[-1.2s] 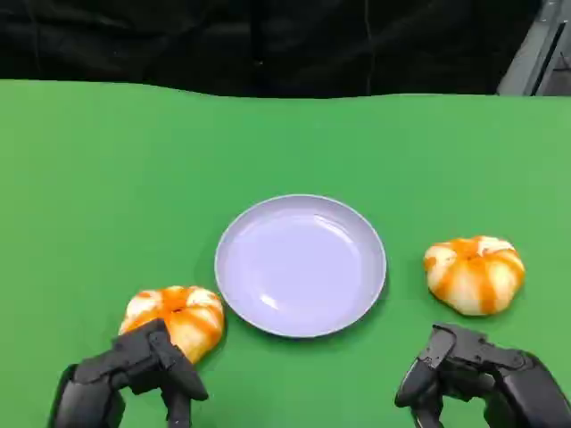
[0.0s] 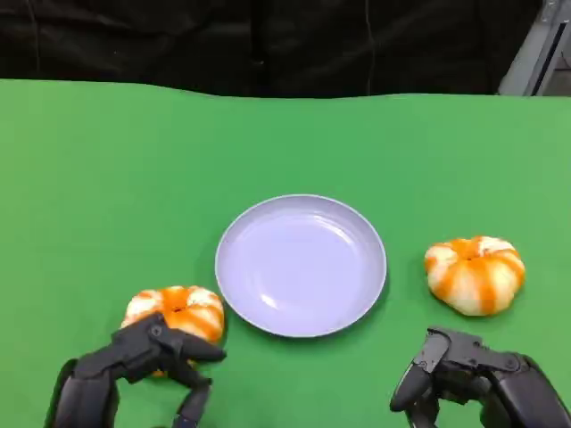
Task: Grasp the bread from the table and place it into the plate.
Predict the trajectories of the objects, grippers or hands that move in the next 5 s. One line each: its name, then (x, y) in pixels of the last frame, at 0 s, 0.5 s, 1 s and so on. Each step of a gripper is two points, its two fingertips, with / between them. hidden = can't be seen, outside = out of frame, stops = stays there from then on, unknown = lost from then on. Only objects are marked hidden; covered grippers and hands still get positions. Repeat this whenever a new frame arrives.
orange-striped bread bun: (172, 330) (172, 330) (172, 330) (172, 328) (168, 314) (170, 288) (190, 265) (256, 236) (292, 245) (299, 259) (301, 273)
left gripper: (189, 426)/(225, 355) (216, 393)/(212, 287) (199, 372)/(214, 267) (193, 369)/(210, 290) (188, 351)/(200, 290) (188, 327)/(197, 279) (204, 309)/(214, 262) (265, 281)/(279, 236) (293, 291)/(318, 227) (287, 301)/(312, 213) (275, 308)/(297, 198)
right gripper: (422, 426)/(393, 408) (416, 426)/(386, 409) (410, 426)/(379, 405) (411, 426)/(380, 406) (411, 426)/(380, 406) (410, 426)/(380, 405) (410, 426)/(380, 404) (411, 426)/(380, 408) stops

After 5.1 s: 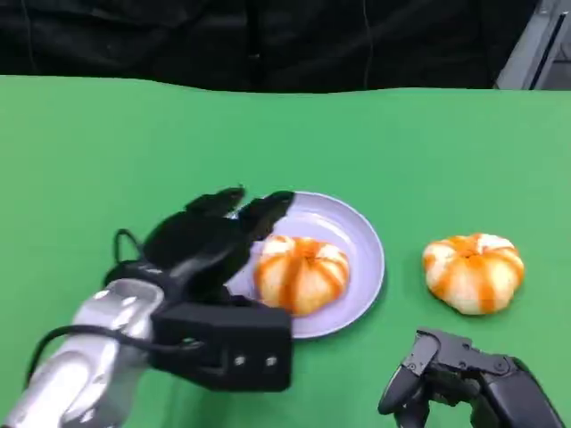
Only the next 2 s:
left gripper: (272, 309)/(294, 194) (233, 337)/(252, 212) (193, 387)/(223, 345) (176, 422)/(200, 395) (180, 426)/(201, 398)
right gripper: (412, 426)/(381, 411) (410, 426)/(378, 411) (415, 426)/(384, 410) (419, 426)/(389, 409) (424, 426)/(394, 411)

